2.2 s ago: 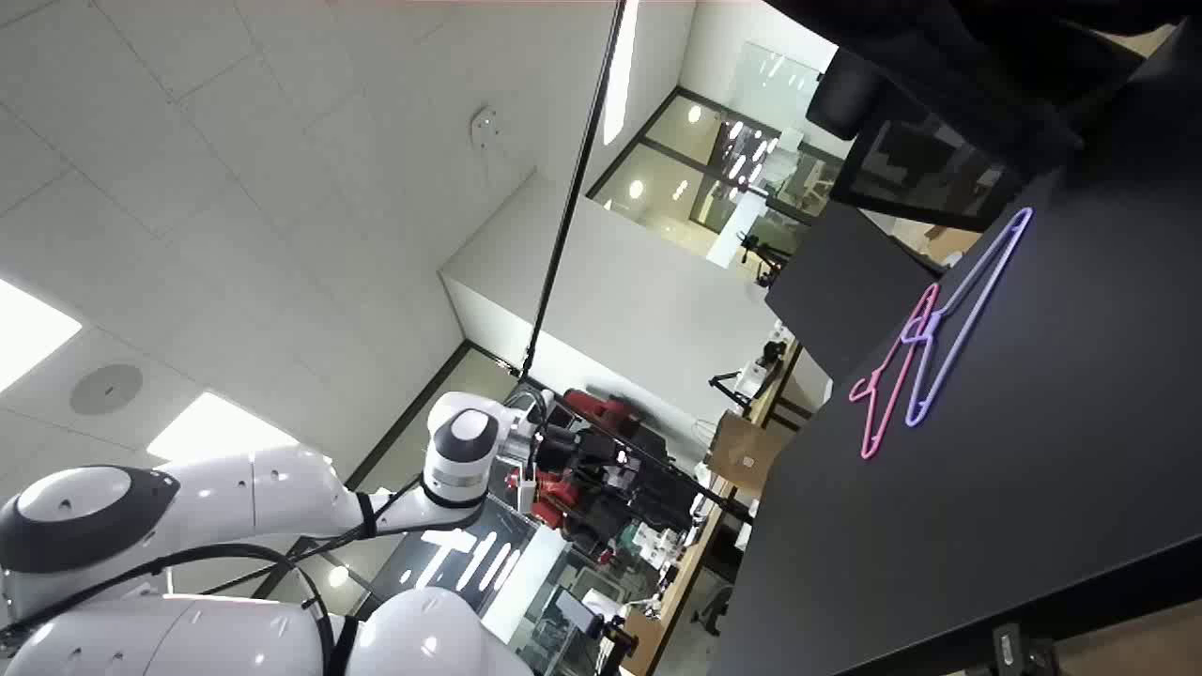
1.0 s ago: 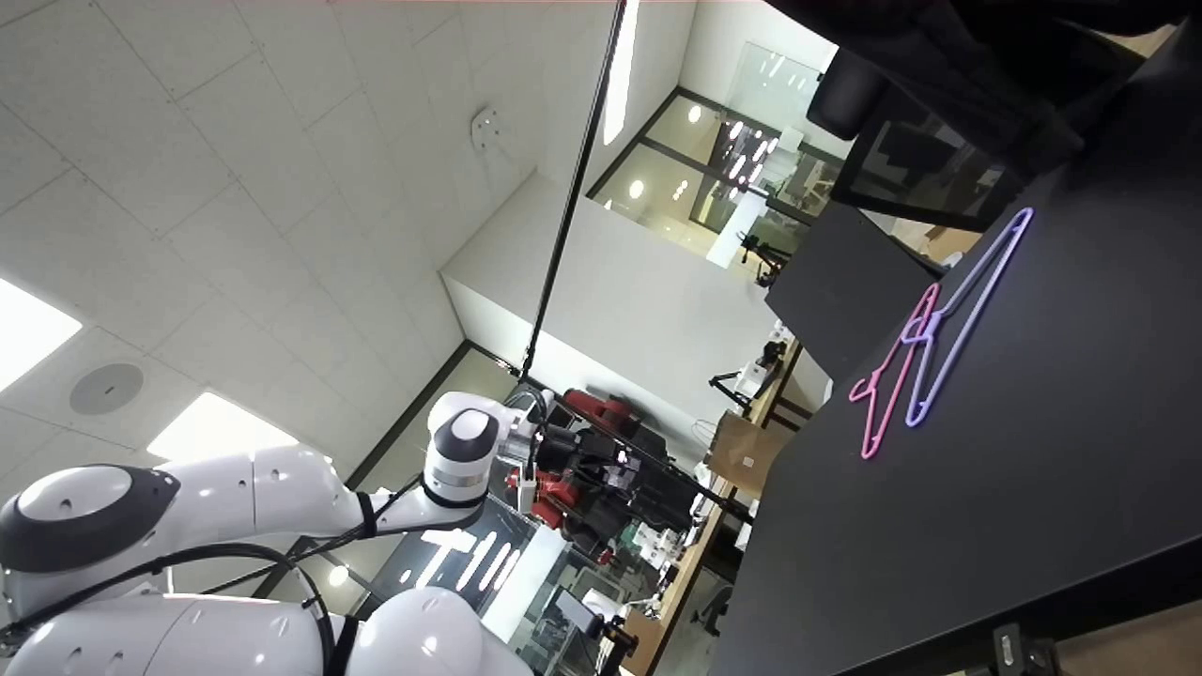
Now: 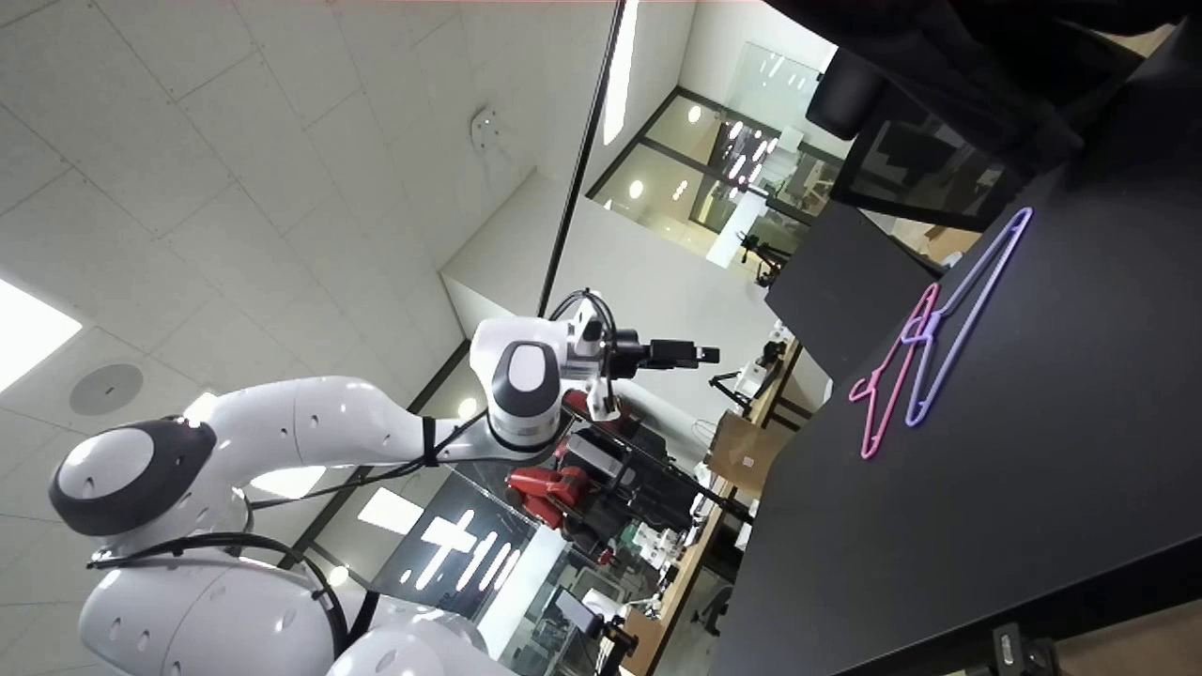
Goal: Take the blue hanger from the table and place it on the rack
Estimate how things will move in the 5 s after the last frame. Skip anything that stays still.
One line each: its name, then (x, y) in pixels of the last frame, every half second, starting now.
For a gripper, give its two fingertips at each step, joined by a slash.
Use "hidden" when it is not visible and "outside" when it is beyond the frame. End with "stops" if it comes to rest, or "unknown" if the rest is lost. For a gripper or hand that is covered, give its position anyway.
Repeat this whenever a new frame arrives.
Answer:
gripper: (717, 354)/(698, 361) (779, 345)/(756, 347) (782, 348)/(758, 350) (782, 348)/(759, 350) (811, 325)/(786, 335) (855, 329)/(826, 338) (883, 352)/(852, 360) (908, 353)/(875, 363) (908, 352)/(875, 364) (919, 361)/(883, 379) (934, 377)/(904, 392)

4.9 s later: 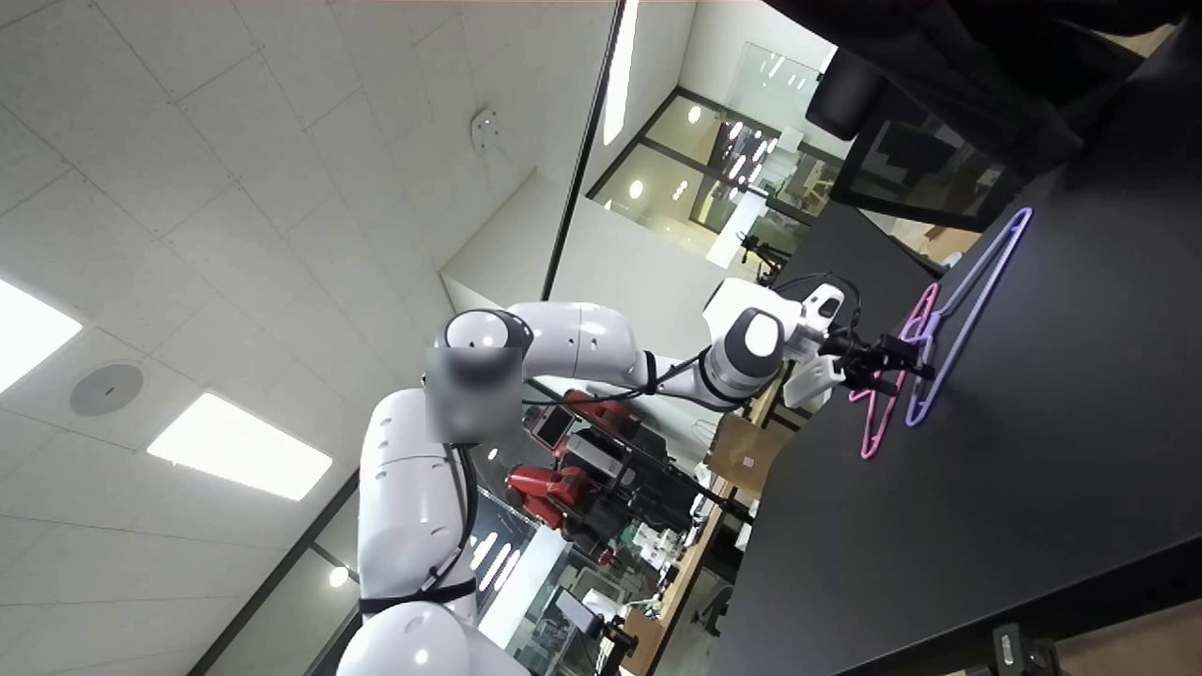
blue plastic hanger: (960, 315) (960, 315) (963, 312) (939, 298) (895, 295) (849, 301) (805, 311) (764, 321) (729, 329) (692, 328) (670, 317)
gripper: (932, 374)/(897, 391) (932, 376)/(916, 384) (926, 376)/(923, 378) (908, 362)/(904, 364) (864, 349)/(861, 351) (803, 362)/(799, 364) (762, 369)/(758, 371) (730, 368)/(726, 369) (696, 375)/(691, 375) (656, 367)/(652, 367) (621, 352)/(616, 352)

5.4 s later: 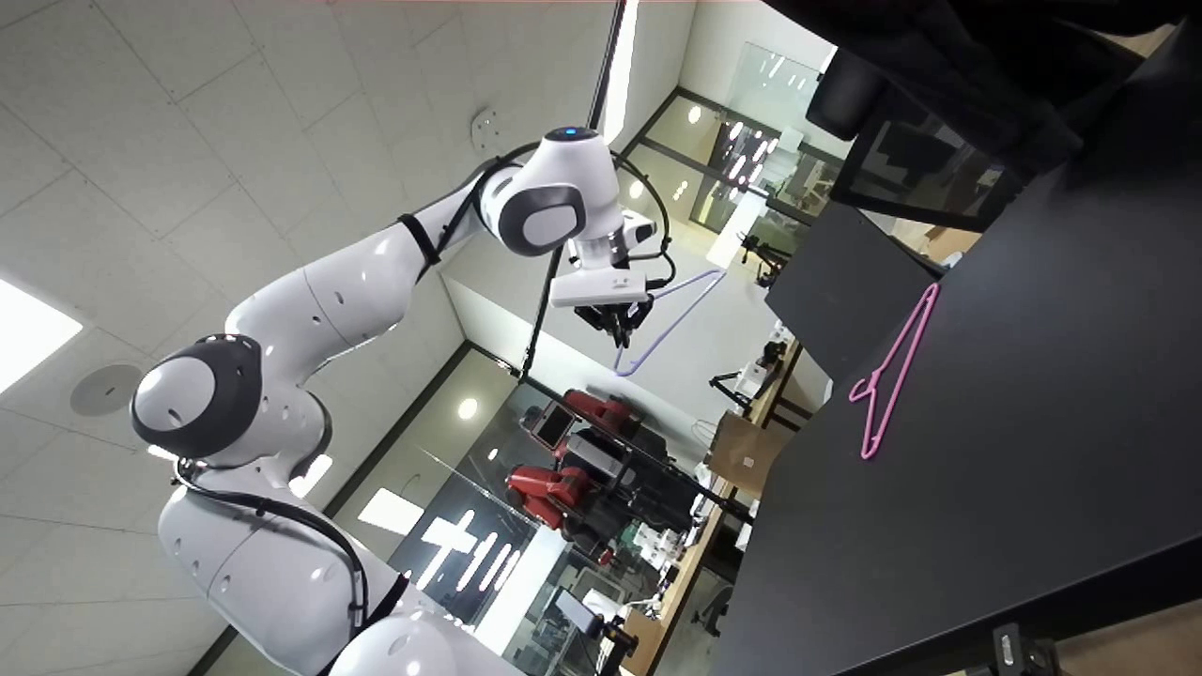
blue plastic hanger: (652, 308) (651, 308) (643, 305) (619, 292) (603, 276) (597, 262) (596, 248) (603, 236) (603, 231) (612, 225) (621, 222)
gripper: (627, 345)/(623, 345) (627, 345)/(623, 345) (625, 346)/(620, 346) (600, 327)/(595, 328) (591, 309)/(586, 309) (584, 294)/(580, 295) (585, 280)/(581, 281) (593, 268)/(589, 269) (594, 262)/(590, 262) (603, 250)/(599, 251) (617, 246)/(610, 246)

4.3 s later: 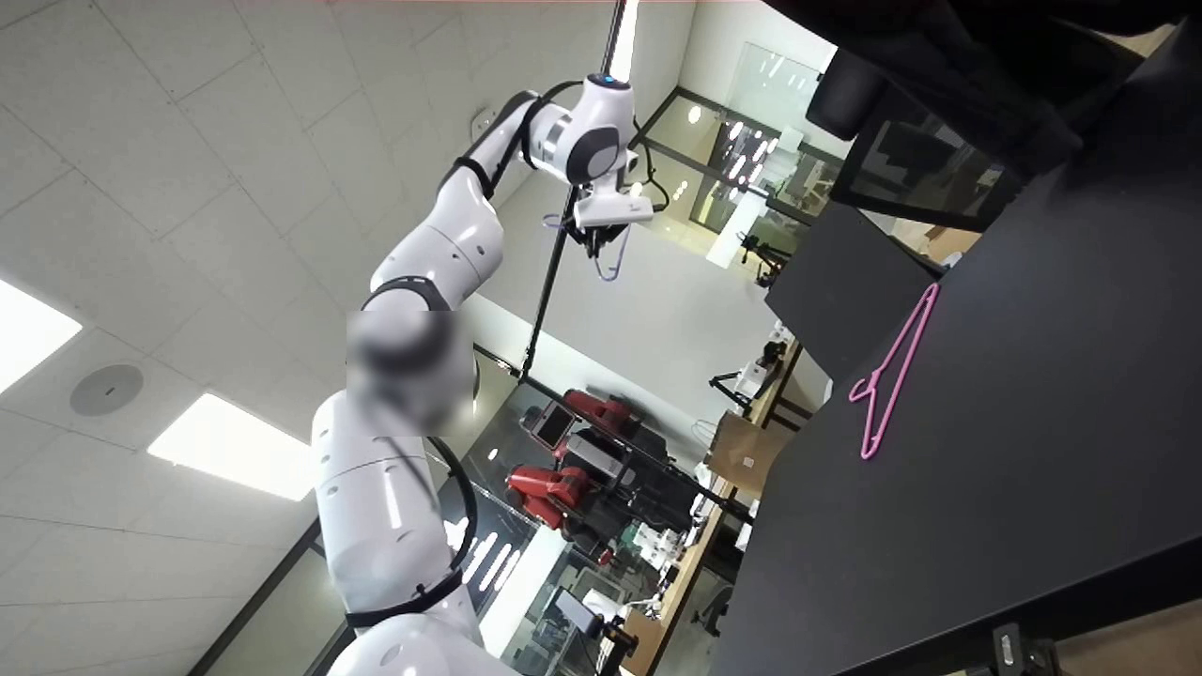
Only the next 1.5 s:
gripper: (596, 257)/(592, 257) (614, 247)/(610, 247) (615, 242)/(597, 242) (595, 215)/(554, 219)

